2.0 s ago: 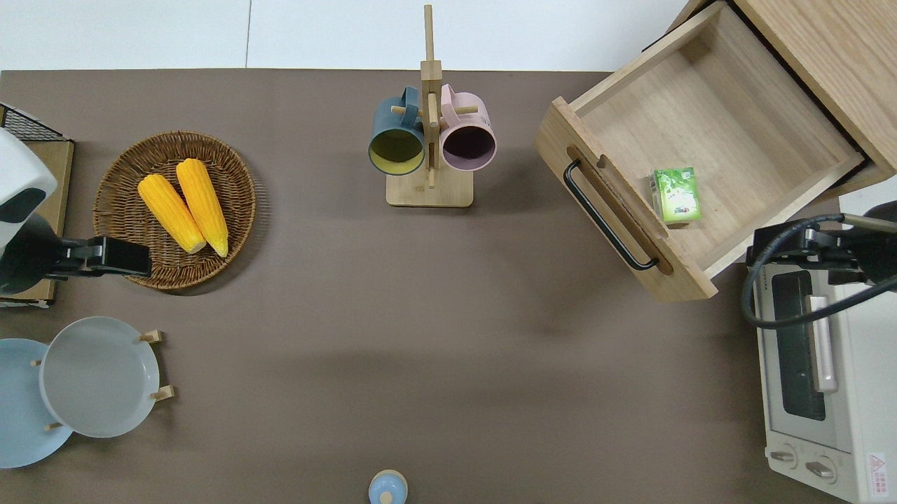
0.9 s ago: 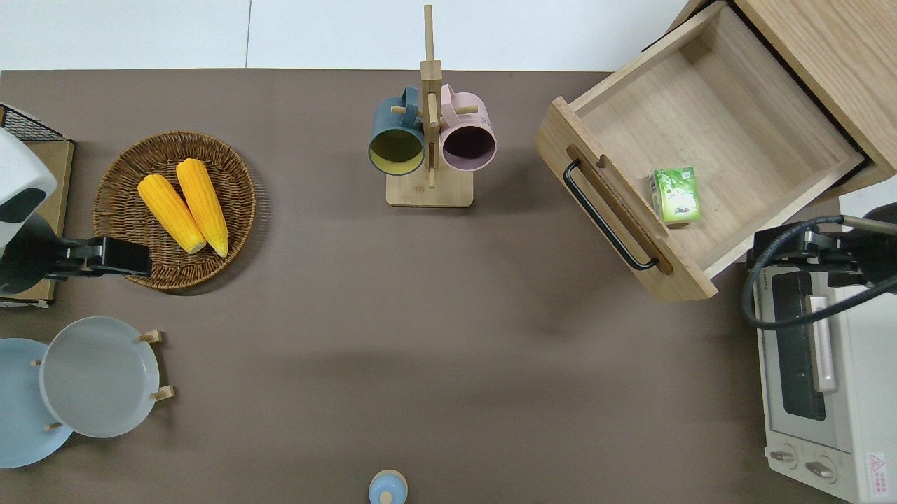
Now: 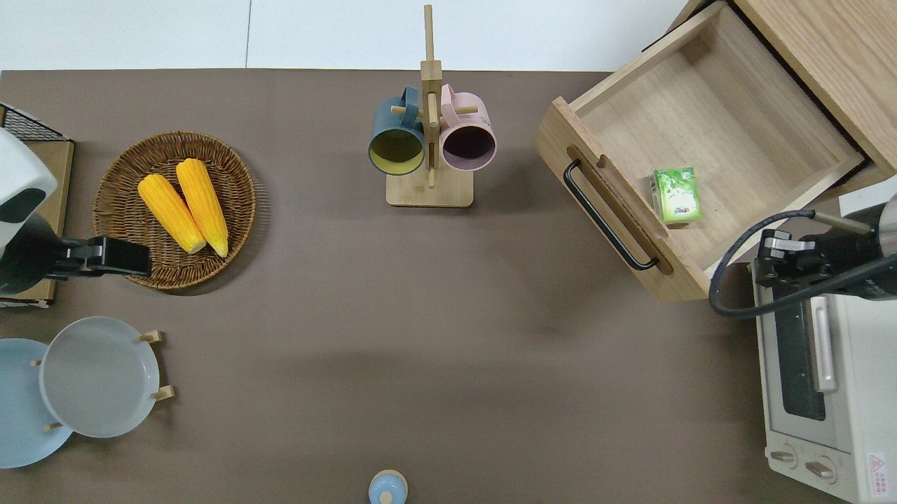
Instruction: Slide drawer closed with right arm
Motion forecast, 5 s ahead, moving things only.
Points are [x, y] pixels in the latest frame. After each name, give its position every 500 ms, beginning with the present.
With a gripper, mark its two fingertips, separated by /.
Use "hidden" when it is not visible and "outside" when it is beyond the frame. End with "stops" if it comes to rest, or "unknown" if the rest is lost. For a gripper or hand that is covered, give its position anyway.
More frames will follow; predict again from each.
wooden drawer with black handle: [697, 151] [697, 151] [697, 151] [697, 151] [697, 151] [697, 151] [697, 151] [697, 151] [700, 149] [716, 136] [754, 109]
small green carton: [676, 195] [676, 195] [676, 195] [676, 195] [676, 195] [676, 195] [676, 195] hidden hidden hidden [727, 157]
right gripper: [767, 259]/[767, 272] [764, 260]/[764, 273] [722, 277]/[725, 290] [671, 280]/[676, 291] [621, 283]/[628, 293] [612, 265]/[619, 275] [609, 247]/[616, 256] [615, 227]/[622, 236] [622, 216]/[629, 224] [639, 204]/[646, 212] [677, 178]/[684, 186]

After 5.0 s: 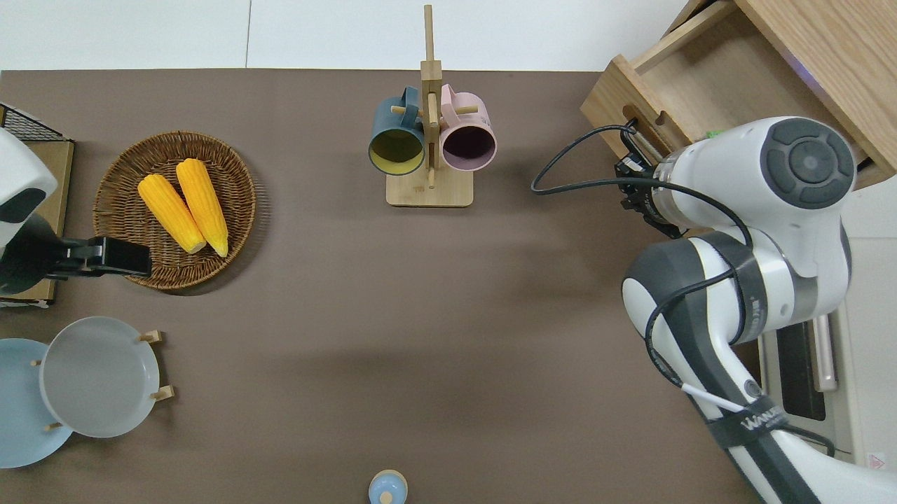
wooden drawer with black handle: [754, 109] [771, 98] [807, 72] [836, 51] [849, 42] stops
small green carton: [727, 157] [743, 145] [776, 120] [793, 108] hidden hidden hidden hidden hidden hidden hidden
right gripper: [677, 178]/[684, 186] [696, 165]/[703, 174] [734, 140]/[741, 148] [766, 122]/[773, 130] [782, 115]/[789, 123] [782, 116]/[789, 124] [782, 116]/[789, 125] [754, 145]/[760, 155] [726, 175]/[731, 185] [714, 204]/[716, 215] [729, 246]/[729, 259]

